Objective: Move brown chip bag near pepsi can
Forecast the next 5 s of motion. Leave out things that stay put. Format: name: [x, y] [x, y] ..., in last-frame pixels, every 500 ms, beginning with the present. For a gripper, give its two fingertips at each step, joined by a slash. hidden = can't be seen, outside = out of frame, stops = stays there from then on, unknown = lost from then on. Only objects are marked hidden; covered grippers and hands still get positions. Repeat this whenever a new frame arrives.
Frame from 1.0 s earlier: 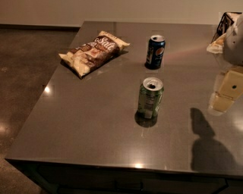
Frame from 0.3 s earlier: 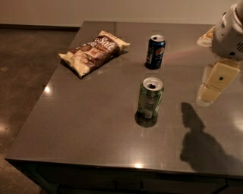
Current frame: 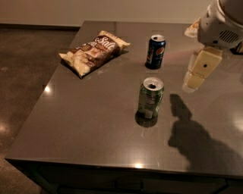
robot gripper: [188, 90]/[186, 33] [168, 73]/[169, 23] [151, 60]/[153, 17] [139, 61]/[139, 22] [126, 61]/[124, 27] [117, 62]/[113, 31] [115, 63]/[107, 35] [112, 64]/[100, 40] [109, 63]/[96, 42] [105, 58]/[99, 48] [106, 53]/[103, 47]

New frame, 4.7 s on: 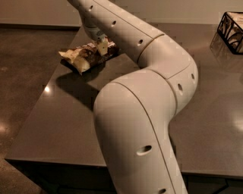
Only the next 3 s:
brown chip bag: [93, 54] [97, 52] [106, 50] [117, 49] [125, 49] [129, 51] [129, 52]
robot gripper: [104, 56]/[100, 50] [108, 52]/[104, 46] [116, 48]/[112, 43] [127, 47]/[124, 41] [137, 47]/[134, 41] [143, 49]/[140, 41] [142, 53]/[140, 39]

